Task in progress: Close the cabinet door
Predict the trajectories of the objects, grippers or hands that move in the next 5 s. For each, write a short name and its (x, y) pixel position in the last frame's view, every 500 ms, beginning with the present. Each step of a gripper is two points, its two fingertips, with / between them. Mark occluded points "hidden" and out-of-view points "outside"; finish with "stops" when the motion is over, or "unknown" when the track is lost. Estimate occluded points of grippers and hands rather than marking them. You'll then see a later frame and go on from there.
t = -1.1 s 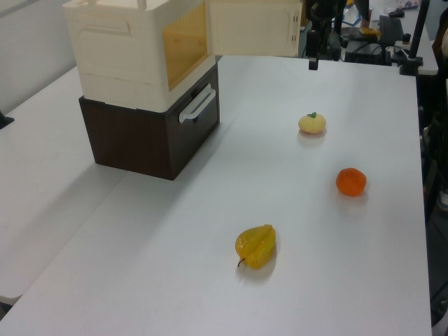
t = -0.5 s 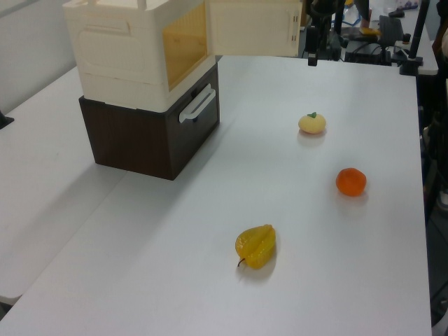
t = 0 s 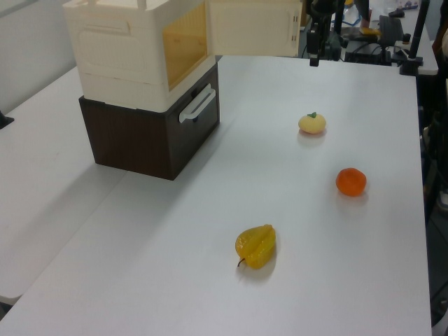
cream cabinet door with orange handle: (255, 26) (255, 26) (255, 26) (255, 26) (255, 26) (255, 26) (255, 27) (245, 36) (221, 43) (196, 43) (189, 43)
black robot gripper: (314, 66)/(314, 64) (316, 61)/(317, 59) (311, 43)/(311, 41) outside outside outside outside (254, 15)/(255, 13) (231, 21)/(232, 19) (209, 26)/(209, 24) (205, 30)/(206, 28)

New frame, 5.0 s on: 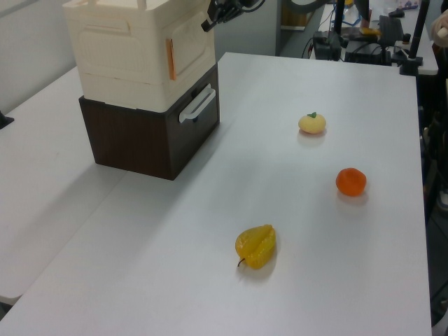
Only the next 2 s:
black robot gripper: (204, 29)/(204, 27) (227, 44)/(227, 42) (278, 60)/(279, 58) (308, 64)/(309, 62) (312, 66)/(313, 64)

